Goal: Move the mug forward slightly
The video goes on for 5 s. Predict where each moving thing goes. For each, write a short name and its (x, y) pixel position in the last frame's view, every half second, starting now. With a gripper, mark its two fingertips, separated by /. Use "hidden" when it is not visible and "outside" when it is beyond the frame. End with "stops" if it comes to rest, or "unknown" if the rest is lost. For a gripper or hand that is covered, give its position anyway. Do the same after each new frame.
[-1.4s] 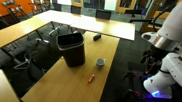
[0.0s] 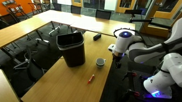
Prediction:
white and gray mug: (100, 63) (100, 63) (100, 63) (100, 63) (100, 63) (100, 62) (100, 61) (96, 63) (92, 64) stops
gripper: (113, 60)/(116, 68) (111, 58)/(113, 66) (110, 61)/(114, 68) (105, 61)/(108, 67) (102, 62)/(105, 66) (102, 64)/(102, 65) (102, 64)/(102, 64) (97, 66)/(98, 67) (94, 67)/(95, 68) (92, 67)/(93, 68) (92, 64)/(95, 68)

